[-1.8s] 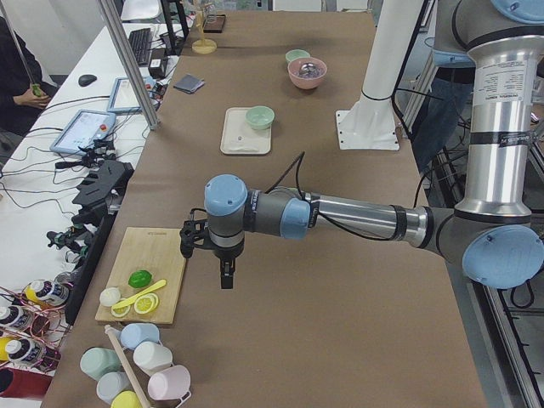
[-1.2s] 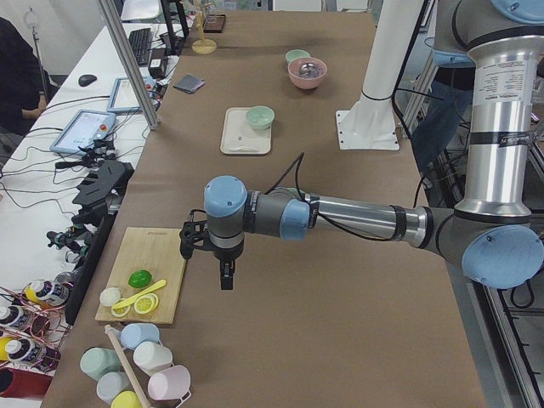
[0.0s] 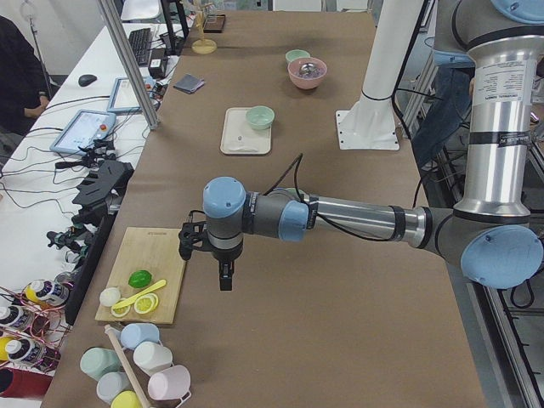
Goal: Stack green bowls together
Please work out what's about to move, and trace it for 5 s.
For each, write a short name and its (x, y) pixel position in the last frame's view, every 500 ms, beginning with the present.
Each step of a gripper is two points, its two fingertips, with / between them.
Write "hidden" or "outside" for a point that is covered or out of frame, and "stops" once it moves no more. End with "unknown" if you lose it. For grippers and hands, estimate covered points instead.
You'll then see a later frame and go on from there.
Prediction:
green bowl: hidden hidden hidden hidden (291, 208) hidden hidden hidden hidden hidden (279, 173)
robot's left gripper: (227, 286)/(228, 256) (227, 286)/(229, 256) (227, 283)/(229, 254) (220, 260)/(227, 233) (220, 231)/(230, 208) (236, 220)/(244, 197) (262, 231)/(269, 209) (276, 230)/(281, 208) (281, 225)/(285, 208) (285, 214)/(285, 213) (269, 189)/(269, 188)

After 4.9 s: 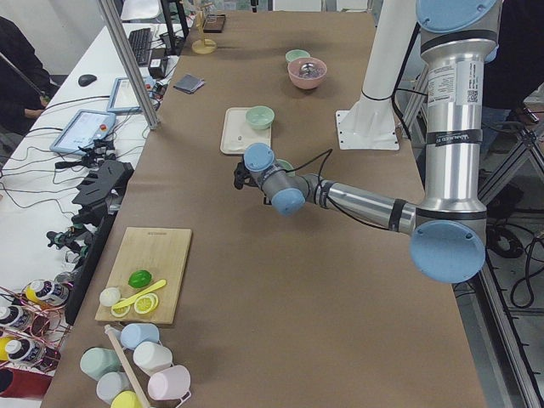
green bowl: (279, 173) hidden hidden hidden hidden hidden hidden (245, 128) (251, 119) (257, 108) (259, 112)
green bowl: (298, 59) (298, 59) (298, 59) (298, 59) (298, 59) (297, 58) (293, 54) (289, 50) (281, 43) (272, 36) (271, 35)
robot's left gripper: (273, 195)/(273, 194) (252, 156)/(252, 155) (249, 145)/(249, 145) (249, 145)/(249, 144) (250, 145)/(249, 144) (249, 145)/(249, 144) (250, 145)/(249, 144) (248, 143)/(248, 142) (253, 128)/(253, 127) (260, 117)/(260, 116) (260, 117)/(260, 117)
robot's right gripper: (256, 13)/(258, 6) (270, 18)/(270, 12) (280, 32)/(280, 26) (286, 45)/(286, 39) (291, 52)/(291, 46) (296, 57)/(295, 52) (297, 57)/(297, 57) (291, 47)/(291, 47) (280, 35)/(280, 35) (273, 33)/(273, 33) (272, 33)/(272, 33)

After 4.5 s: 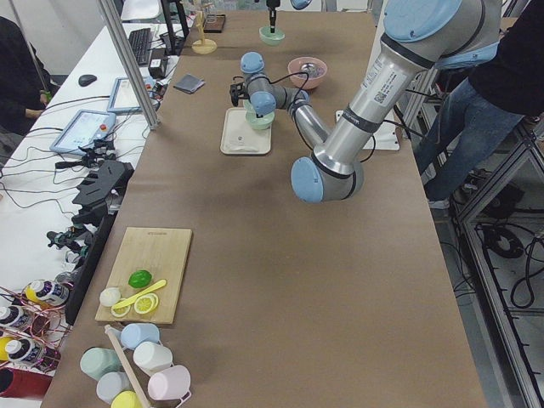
green bowl: (272, 36) (271, 35) (269, 35) (268, 34) (266, 34) (260, 42) (253, 56) (255, 82) (259, 94) (263, 104) (261, 106)
robot's left gripper: (260, 117)/(260, 116) (260, 117)/(260, 117) (260, 120)/(260, 119) (261, 121)/(261, 120) (259, 126)/(258, 112) (248, 126)/(246, 107) (243, 131)/(241, 111) (242, 133)/(241, 113) stops
robot's right gripper: (273, 33)/(273, 33) (272, 33)/(272, 33) (271, 33)/(271, 33) (271, 33)/(271, 33) (270, 33)/(270, 32) (259, 32)/(260, 32) (256, 54)/(257, 54) (259, 81)/(259, 81) (260, 95)/(261, 95) (266, 102)/(266, 102) (262, 103)/(263, 101)

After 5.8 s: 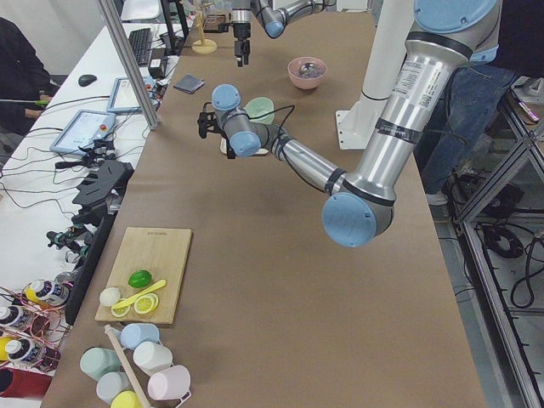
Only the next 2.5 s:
robot's left gripper: (232, 156)/(233, 135) (204, 203)/(213, 182) (208, 250)/(220, 226) (221, 276)/(230, 251) (229, 283)/(235, 255) (231, 286)/(236, 256)
robot's right gripper: (242, 69)/(247, 67) (234, 40)/(237, 35) (246, 23)/(246, 13) (260, 13)/(261, 6) (268, 11)/(270, 4) (268, 9)/(270, 3)

